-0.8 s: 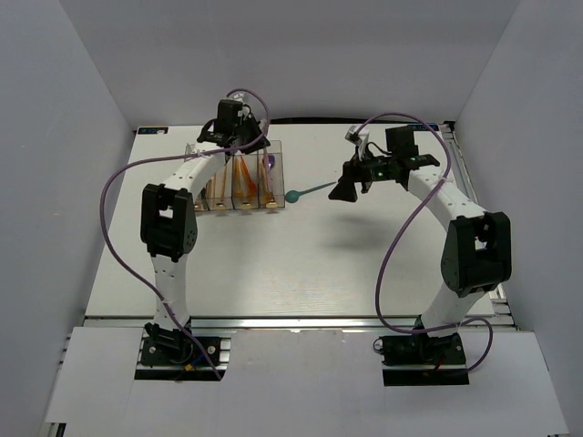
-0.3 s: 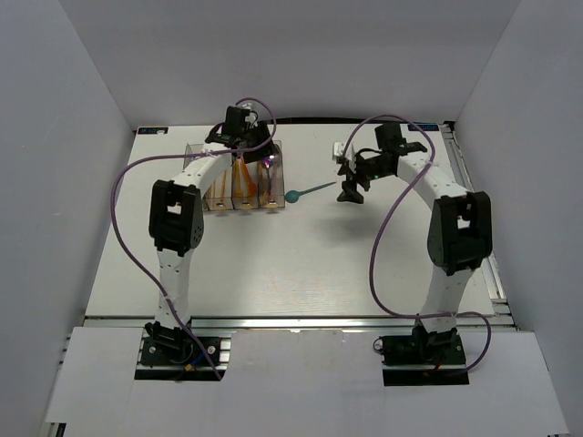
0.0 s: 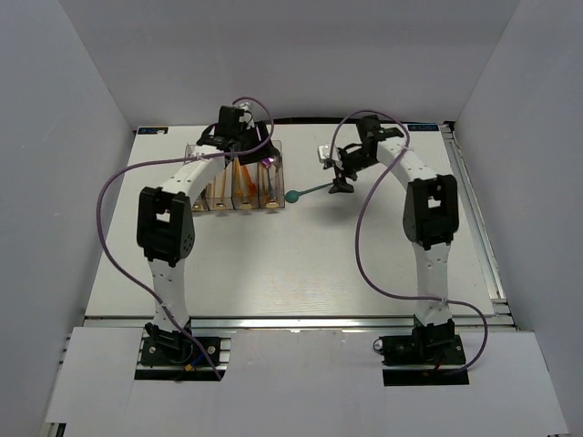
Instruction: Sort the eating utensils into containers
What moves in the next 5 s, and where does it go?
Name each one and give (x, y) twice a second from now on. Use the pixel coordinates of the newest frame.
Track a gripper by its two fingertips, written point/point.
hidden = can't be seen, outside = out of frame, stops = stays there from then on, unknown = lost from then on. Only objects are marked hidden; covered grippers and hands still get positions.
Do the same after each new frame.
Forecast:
teal spoon: (310, 191) (310, 191) (313, 195) (313, 199) (313, 204) (311, 203) (298, 183) (278, 169) (270, 176) stops
robot's left gripper: (261, 158)/(277, 154) (237, 168)/(256, 164) (233, 185)/(252, 178) (256, 198)/(270, 188) (294, 200)/(306, 190) (303, 194)/(306, 191) (303, 186)/(305, 184) (259, 135)/(261, 135) (259, 160)/(270, 157) (247, 145)/(272, 140) (234, 159)/(259, 159)
robot's right gripper: (328, 193)/(324, 170) (311, 198)/(310, 183) (313, 196)/(313, 195) (333, 209)/(333, 209) (311, 206)/(311, 205) (305, 198)/(306, 198) (301, 203)/(311, 192) (327, 199)/(336, 185) (332, 204)/(343, 190) (343, 183)/(356, 164) (367, 165)/(384, 146)

